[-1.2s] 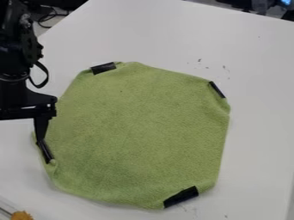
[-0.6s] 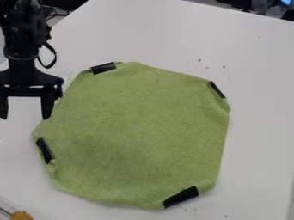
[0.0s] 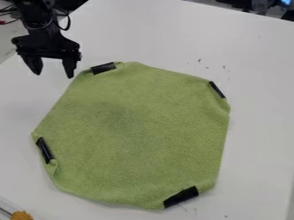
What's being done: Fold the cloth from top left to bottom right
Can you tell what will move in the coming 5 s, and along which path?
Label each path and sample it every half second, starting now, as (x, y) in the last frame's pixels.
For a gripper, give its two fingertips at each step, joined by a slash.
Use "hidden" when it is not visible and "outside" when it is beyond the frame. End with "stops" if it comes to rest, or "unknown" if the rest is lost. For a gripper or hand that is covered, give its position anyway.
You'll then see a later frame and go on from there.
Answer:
green cloth with black tape: (132, 135) (132, 135) (132, 135) (131, 133) (129, 130) (127, 127) (126, 128) (129, 135) (130, 139) (130, 141) (129, 145)
black robot gripper: (38, 75)/(70, 78) (58, 69)/(86, 75) (75, 70)/(99, 77) (77, 71)/(98, 78) (85, 72)/(95, 76) (85, 65)/(92, 69) (83, 69)/(90, 72) (87, 96)/(94, 99) (93, 118)/(106, 121) (91, 130)/(117, 133) (88, 141)/(125, 145)

